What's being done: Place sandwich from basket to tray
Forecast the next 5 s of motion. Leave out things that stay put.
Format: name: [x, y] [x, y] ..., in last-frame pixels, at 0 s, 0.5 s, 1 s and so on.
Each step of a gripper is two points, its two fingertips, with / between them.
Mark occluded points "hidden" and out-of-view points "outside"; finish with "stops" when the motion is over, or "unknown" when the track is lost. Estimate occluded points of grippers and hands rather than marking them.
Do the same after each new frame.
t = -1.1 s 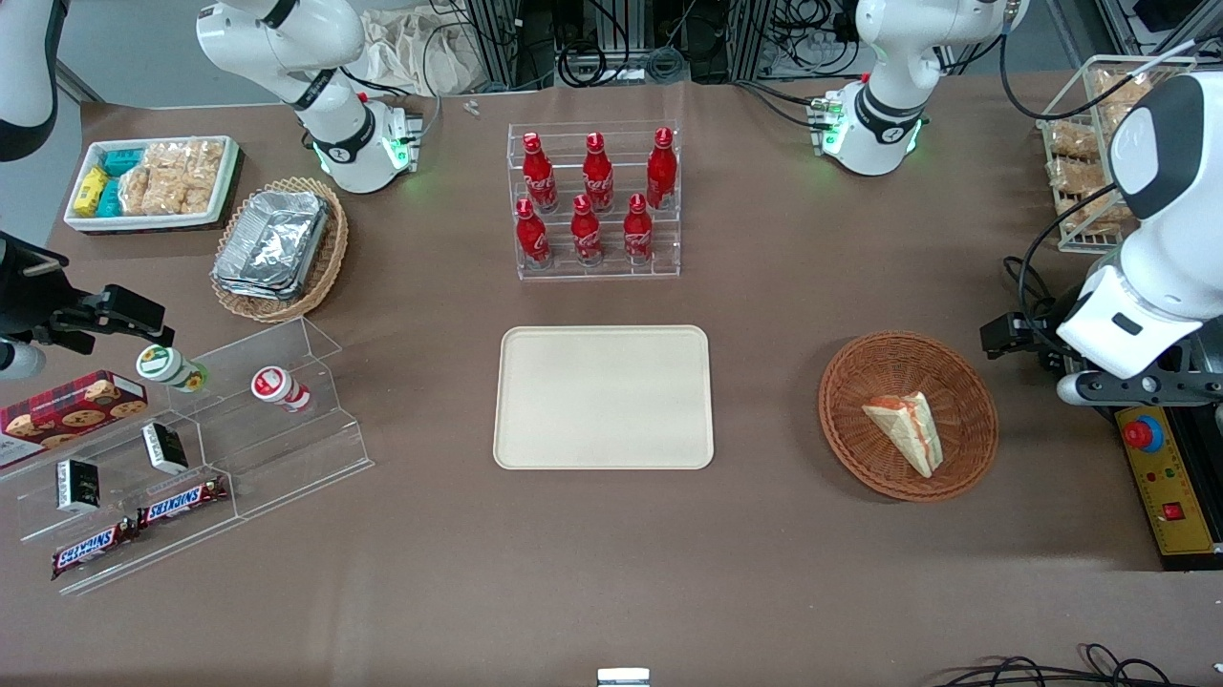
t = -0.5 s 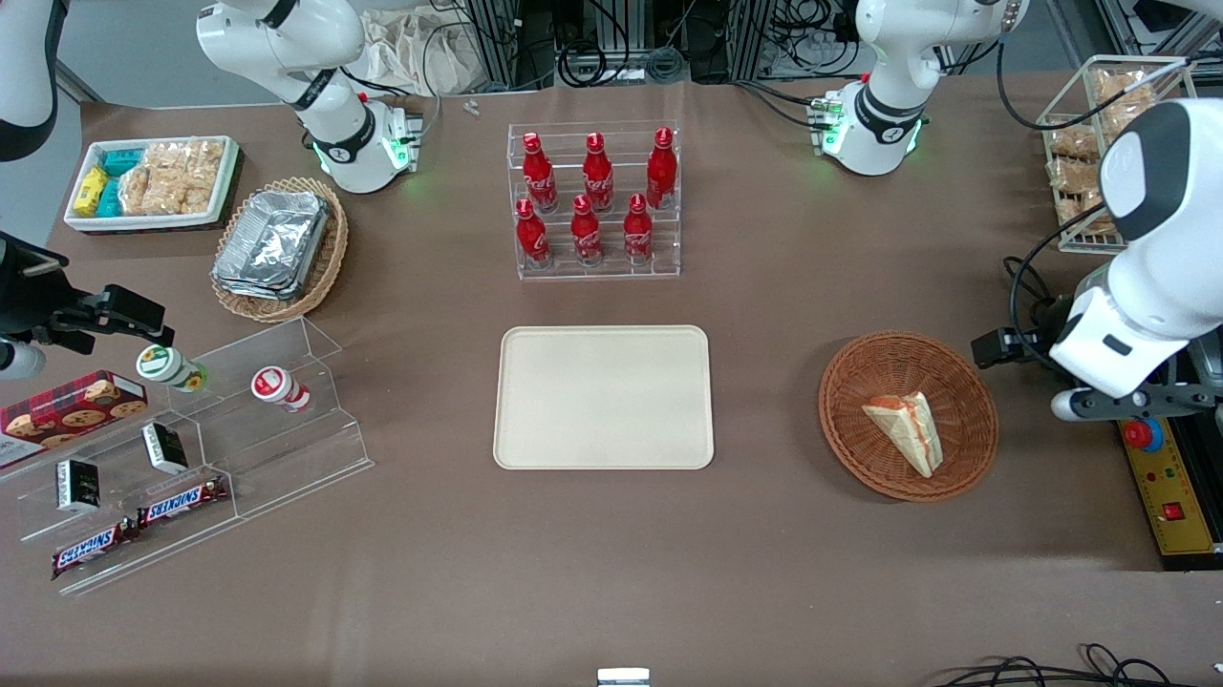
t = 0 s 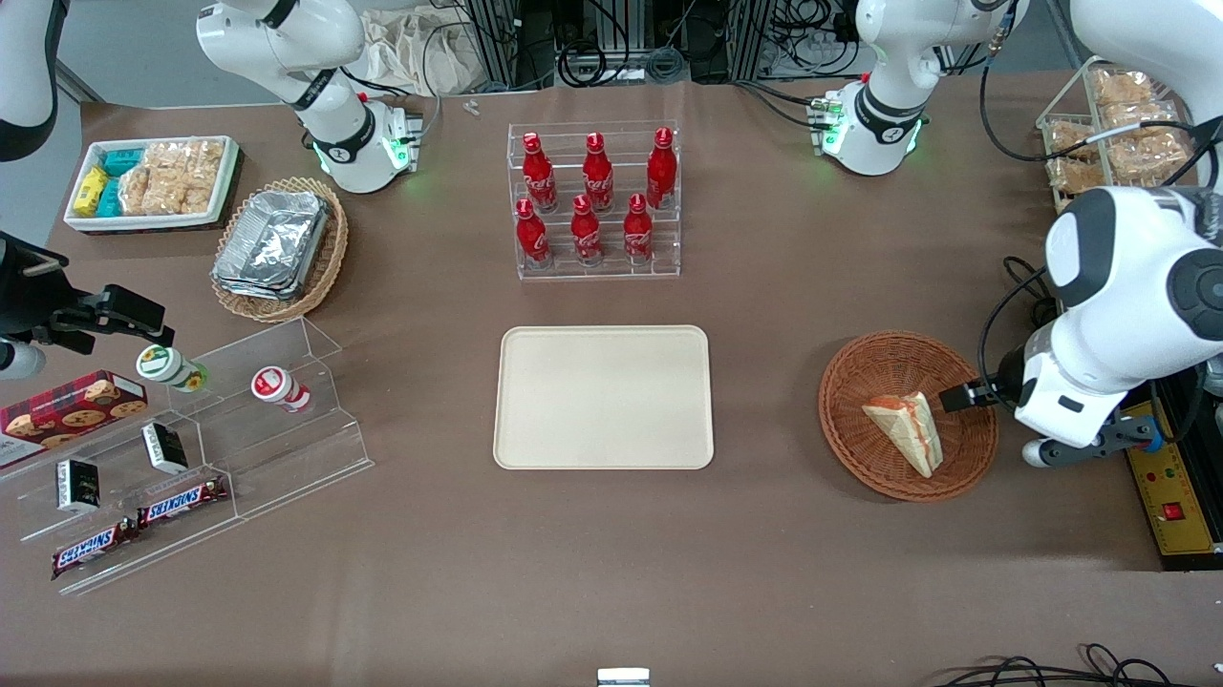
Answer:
wrapped triangular sandwich: [908, 429] [908, 429] [908, 429] [908, 429] [908, 429] [923, 426] [950, 420] [861, 412] [772, 404] [695, 397] [694, 398]
gripper: [951, 413]/[1012, 395] [927, 433]/[970, 400] [908, 425]/[945, 391] [903, 426]/[940, 392] [897, 429]/[927, 401] [907, 429]/[918, 417] [947, 414]/[955, 405] [880, 385]/[890, 379] [732, 381]/[741, 379] [693, 380]/[701, 379] [692, 384]/[700, 383]

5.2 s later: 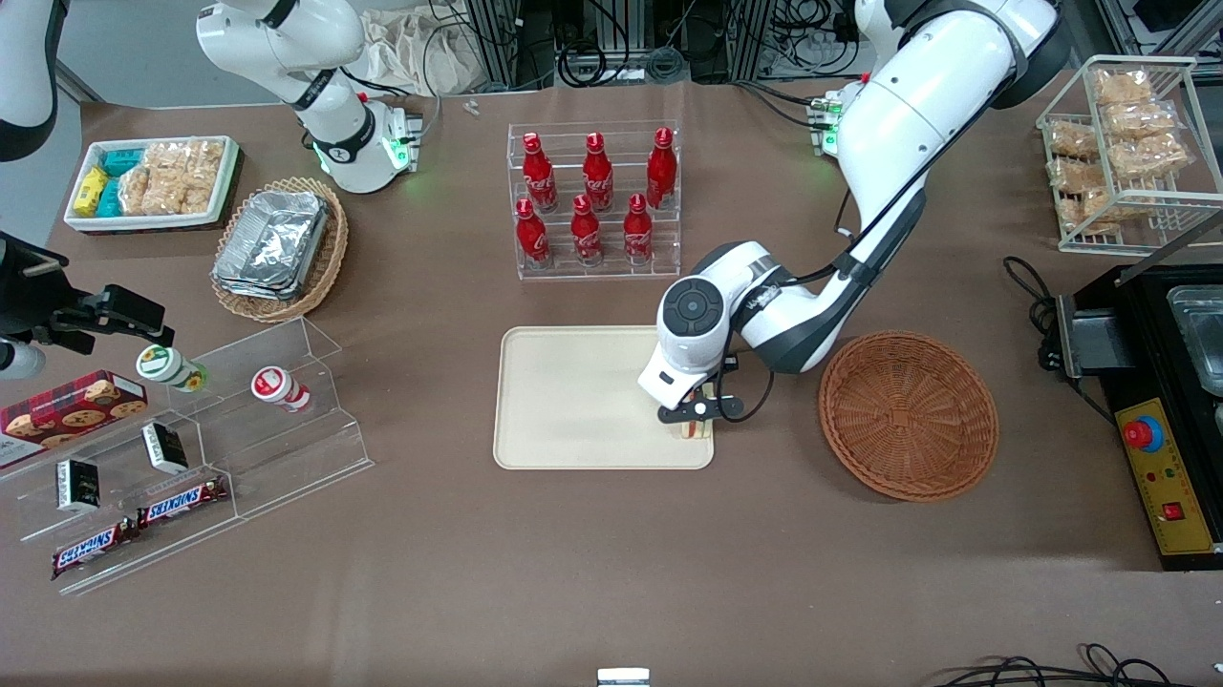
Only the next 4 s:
gripper: [692, 384]/[700, 383] [691, 384]/[699, 383] [677, 387]/[704, 384] [664, 402]/[716, 392] [753, 415]/[810, 389] [830, 374]/[891, 345] [910, 361]/[973, 332] [976, 366]/[1037, 335] [1023, 348]/[1090, 326]

